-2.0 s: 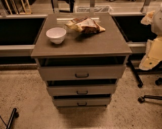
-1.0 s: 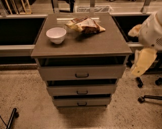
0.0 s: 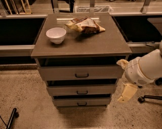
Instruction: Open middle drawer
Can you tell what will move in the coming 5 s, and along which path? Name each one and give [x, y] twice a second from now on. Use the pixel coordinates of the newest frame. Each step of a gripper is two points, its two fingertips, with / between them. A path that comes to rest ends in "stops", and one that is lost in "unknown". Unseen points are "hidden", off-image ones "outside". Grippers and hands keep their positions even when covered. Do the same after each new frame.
robot gripper: [117, 63]/[118, 101] [112, 68]/[110, 103] [104, 77]/[101, 109] [104, 76]/[100, 107] [102, 78]/[101, 108] [100, 82]/[103, 110] [99, 83]/[105, 111] [100, 83]/[105, 109] [100, 82]/[105, 108] [100, 81]/[106, 105] [100, 79]/[105, 102]

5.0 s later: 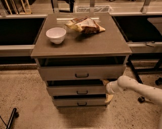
gray drawer with black handle: [82, 88] [82, 88] [82, 88] [82, 88] [82, 89] [82, 90] [82, 90] [82, 91] stops
robot gripper: [100, 79]/[105, 102] [100, 81]/[103, 99] [99, 83]/[101, 99] [98, 83]/[100, 100] [98, 84]/[100, 100] [97, 86]/[100, 101] [97, 87]/[100, 102] [97, 90]/[100, 104] [97, 97]/[101, 110] [98, 92]/[104, 111] [99, 87]/[108, 112]

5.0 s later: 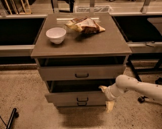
gray drawer with black handle: [82, 92] [82, 92] [82, 92] [82, 93] [82, 94] [83, 99] [83, 101] stops
robot gripper: [99, 87]/[108, 112] [100, 84]/[106, 108] [101, 86]/[104, 104] [102, 91]/[103, 101] [102, 95]/[103, 103] [101, 104]/[103, 111] [99, 106]/[104, 118] [99, 103]/[103, 113] [101, 102]/[102, 103] [100, 103]/[101, 105] [98, 106]/[100, 107]

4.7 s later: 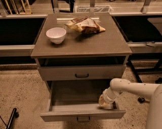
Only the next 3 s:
robot gripper: [99, 104]/[100, 105] [98, 107]/[99, 108] [96, 108]/[97, 110] [97, 110]/[98, 111] [98, 106]/[99, 108] [98, 101]/[100, 105] [97, 97]/[100, 108]

